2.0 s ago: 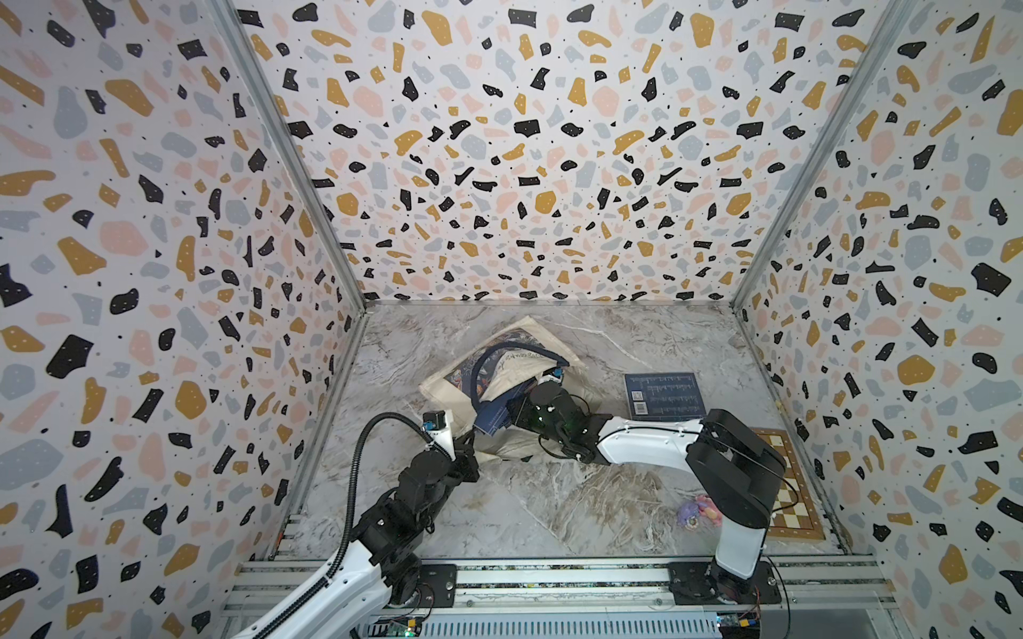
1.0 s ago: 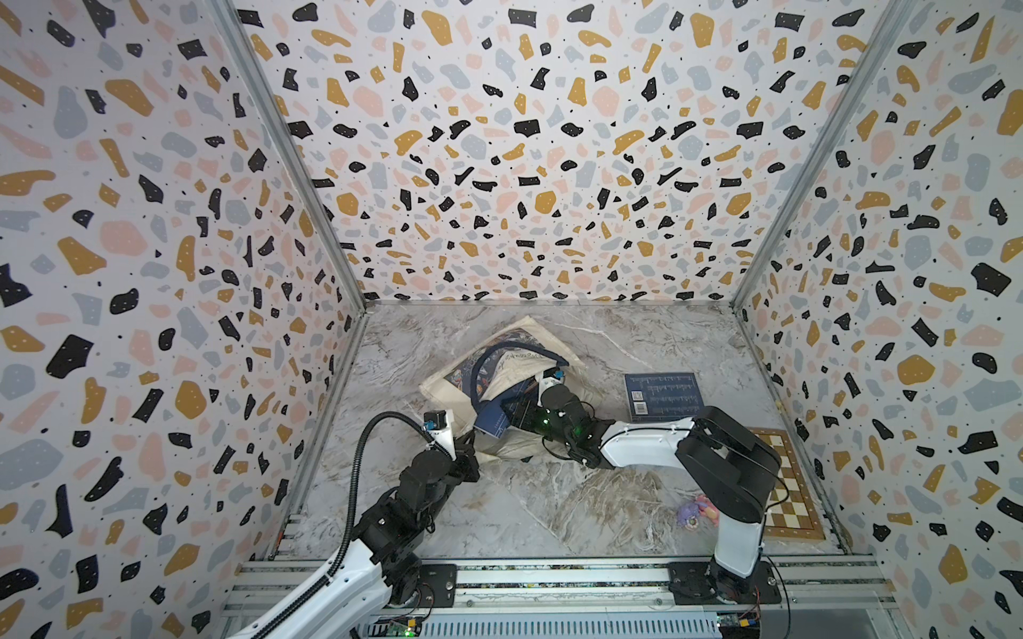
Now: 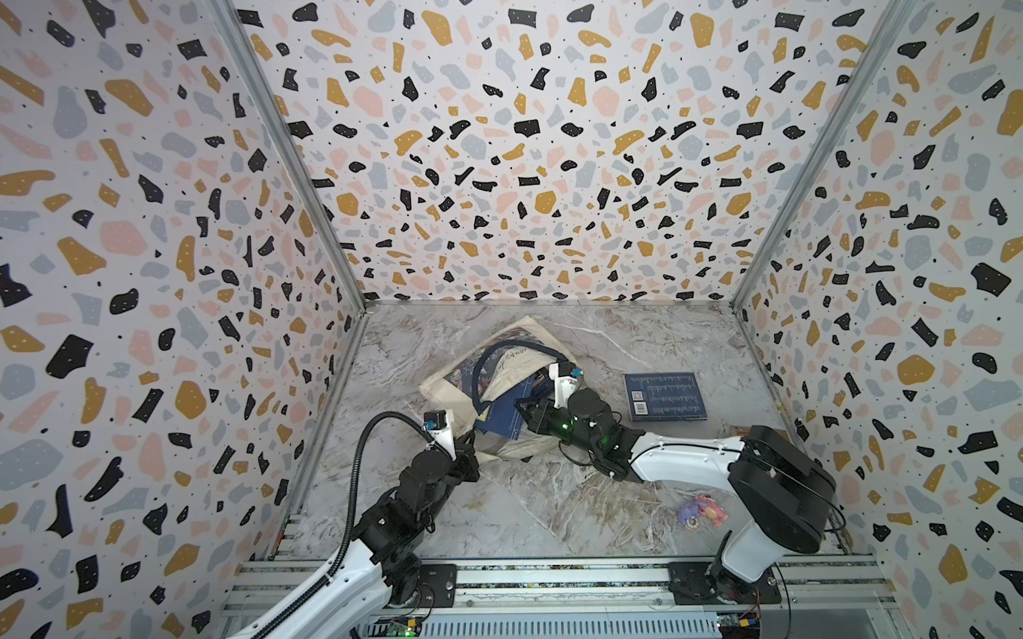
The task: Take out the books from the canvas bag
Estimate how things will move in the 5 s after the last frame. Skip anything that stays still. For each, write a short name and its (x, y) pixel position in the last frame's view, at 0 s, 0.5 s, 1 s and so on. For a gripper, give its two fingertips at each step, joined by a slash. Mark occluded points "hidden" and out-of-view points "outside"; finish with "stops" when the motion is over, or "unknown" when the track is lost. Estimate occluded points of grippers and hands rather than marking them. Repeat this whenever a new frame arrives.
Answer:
blue book with yellow label: (510, 406) (529, 409) (548, 412) (612, 375) (676, 377) (685, 406) (679, 408) (672, 403) (665, 398) stops
robot's right gripper: (516, 402)/(518, 402) (546, 416)/(548, 416) (563, 424)/(565, 422) (626, 388)/(628, 388) (690, 384)/(691, 386) (693, 422)/(694, 425) (682, 423)/(682, 427) (668, 414)/(669, 425) (663, 408)/(664, 424) (659, 396)/(663, 425) (627, 407)/(640, 433)

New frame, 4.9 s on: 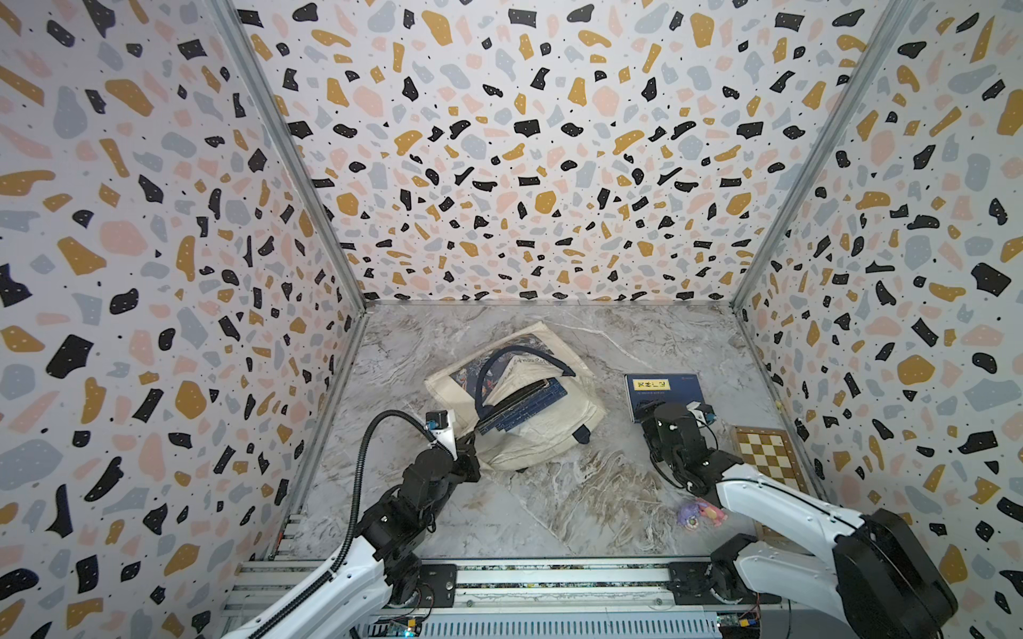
robot's right gripper: (639, 403)/(651, 431) (576, 421)/(596, 437) (514, 412)/(536, 421) (506, 408)/(523, 414) (508, 398)/(516, 401) (506, 390)/(511, 392) (496, 386)/(506, 389) (493, 376)/(504, 381) (488, 369)/(495, 374) (500, 383)/(503, 385) (518, 396)/(521, 397)

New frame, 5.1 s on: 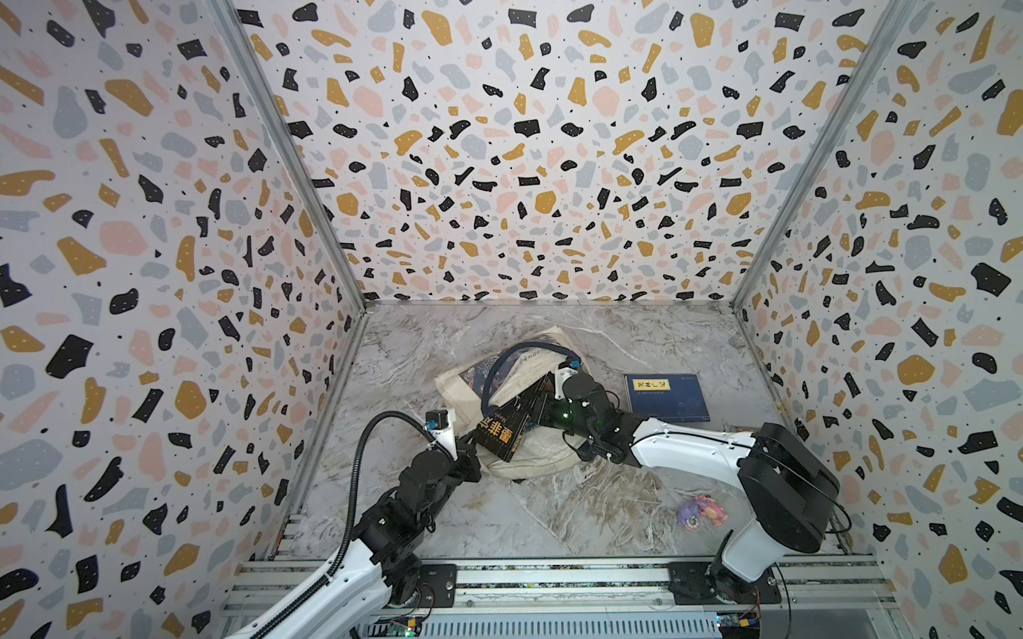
black book with yellow title: (513, 412) (511, 416) (521, 422) (560, 399) (610, 360) (671, 374) (679, 424) (672, 446) stops
robot's right gripper: (521, 399)/(524, 400) (516, 403)/(520, 402) (521, 415)/(525, 411) (546, 422)/(548, 418) (616, 377)/(619, 374) (690, 384)/(693, 387) (689, 432)/(691, 436) (687, 460)/(688, 466) (687, 453)/(688, 458) (686, 448)/(688, 456) (684, 433)/(693, 464)

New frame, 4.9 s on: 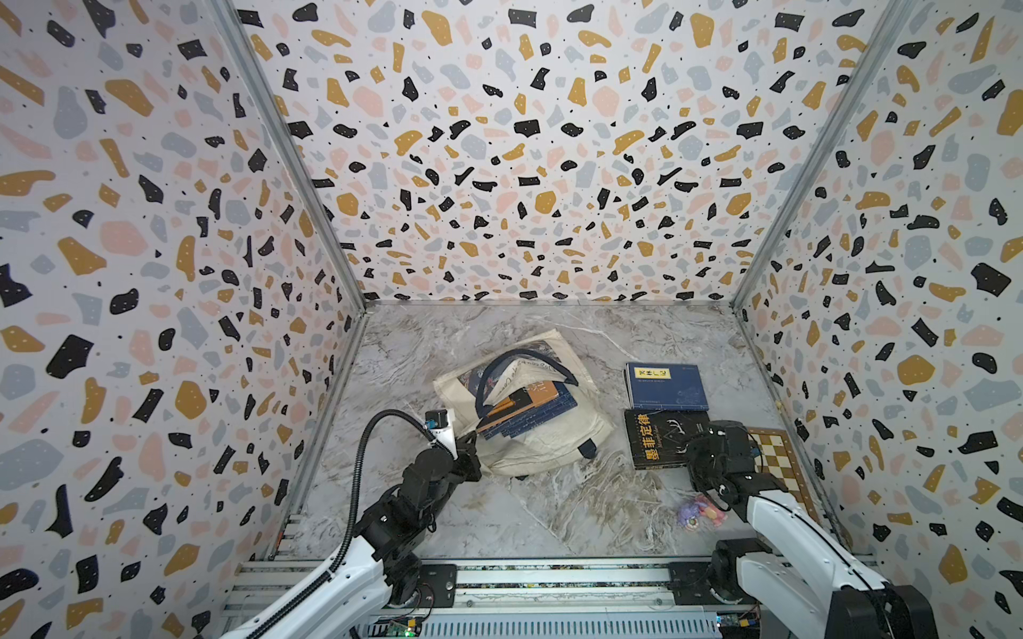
cream canvas bag: (521, 406) (521, 406) (521, 406) (521, 406) (521, 406) (521, 406) (521, 406) (514, 399) (509, 395) stops
robot's right gripper: (683, 439)/(691, 466) (690, 421)/(702, 454) (652, 403)/(668, 429) (561, 435)/(585, 448) (511, 423)/(535, 432) (512, 412)/(531, 419) (515, 406)/(526, 410) (511, 394)/(520, 398) (500, 385)/(509, 389) (496, 381)/(499, 382) (509, 395)/(513, 395)

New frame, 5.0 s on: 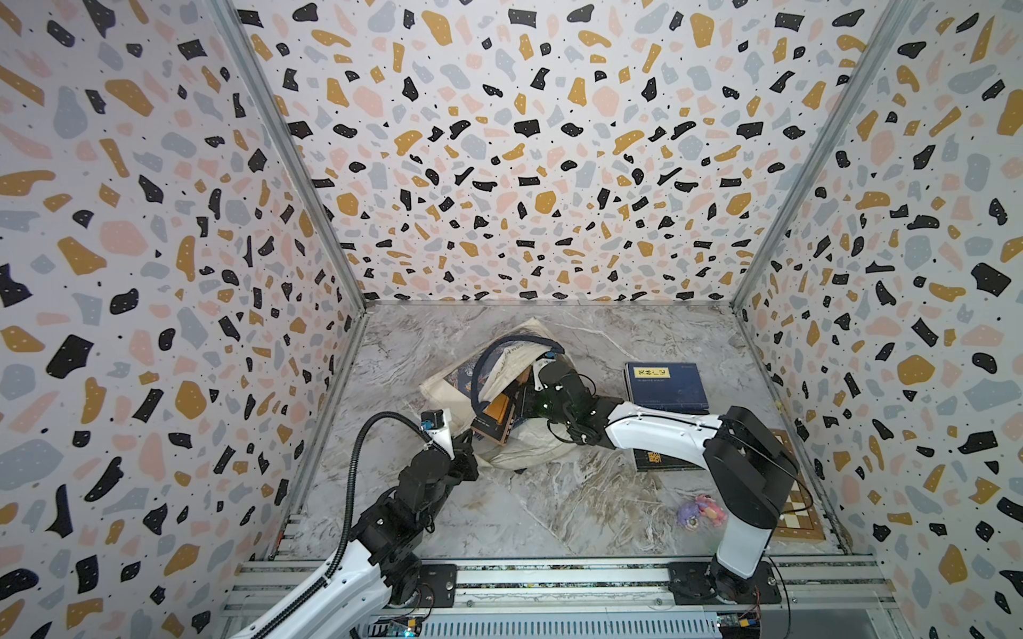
orange and black book: (502, 403) (511, 407) (524, 409) (561, 397) (603, 388) (676, 395) (687, 421) (682, 426) (678, 431) stops
robot's right gripper: (508, 394)/(511, 394) (517, 403)/(521, 401) (534, 413)/(538, 410) (568, 413)/(571, 410) (621, 390)/(625, 387) (688, 398)/(691, 401) (698, 432)/(700, 436) (698, 452)/(699, 457) (695, 456)/(695, 460) (690, 452)/(691, 463) (684, 441)/(688, 470)

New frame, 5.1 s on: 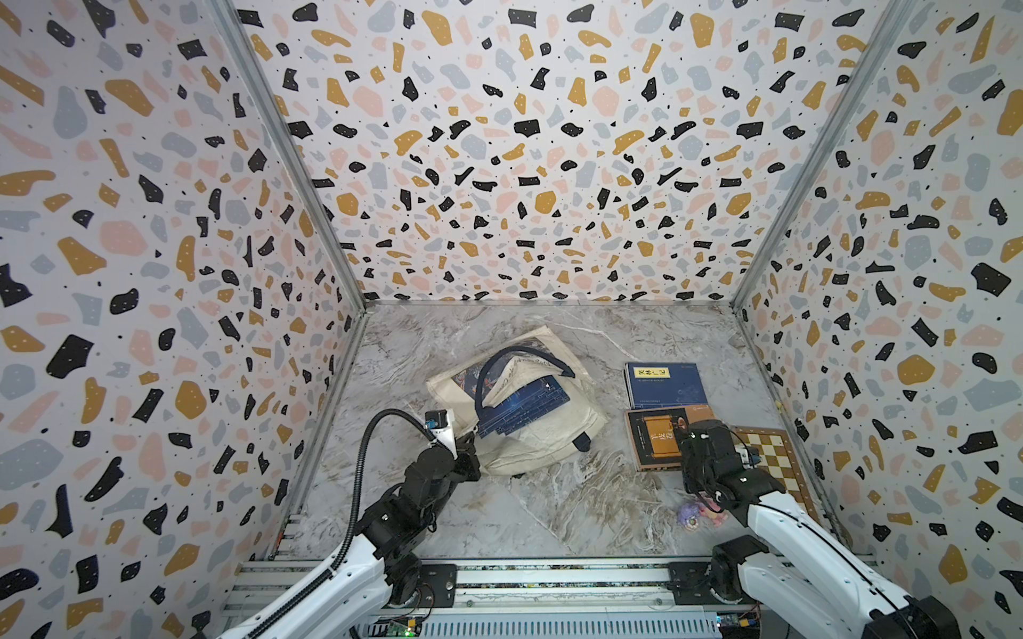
robot's right gripper: (683, 437)/(688, 469) (670, 416)/(679, 447) (586, 416)/(605, 434) (527, 418)/(550, 429) (500, 417)/(524, 425) (503, 400)/(524, 408) (508, 397)/(524, 407) (515, 406)/(530, 415) (513, 396)/(517, 399) (535, 403)/(547, 410) (544, 418)/(556, 425)

